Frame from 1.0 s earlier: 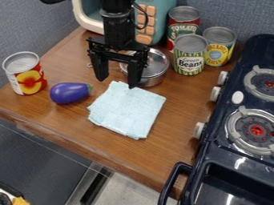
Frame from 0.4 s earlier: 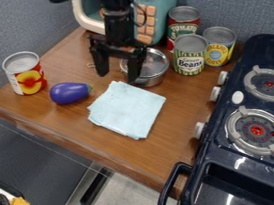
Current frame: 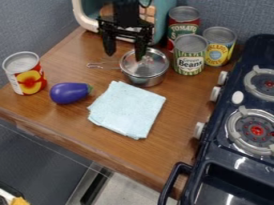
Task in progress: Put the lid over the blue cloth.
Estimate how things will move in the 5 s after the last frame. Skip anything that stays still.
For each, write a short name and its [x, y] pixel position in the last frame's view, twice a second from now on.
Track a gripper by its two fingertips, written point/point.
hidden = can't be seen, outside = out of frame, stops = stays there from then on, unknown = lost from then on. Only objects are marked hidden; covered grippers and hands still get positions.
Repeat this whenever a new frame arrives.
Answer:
round steel lid: [144, 62] [144, 62] [144, 62] [144, 62] [144, 62] [138, 62] [131, 62] [128, 74] [127, 94] [129, 100] [131, 107]
black robot gripper: [110, 56]/[139, 61] [122, 58]/[150, 65] [126, 62]/[153, 69] [126, 63]/[147, 67] [133, 64]/[144, 65] [129, 64]/[137, 66] [124, 65]/[130, 66] [121, 79]/[126, 79] [119, 101]/[124, 101] [116, 104]/[126, 107] [112, 108]/[129, 113]

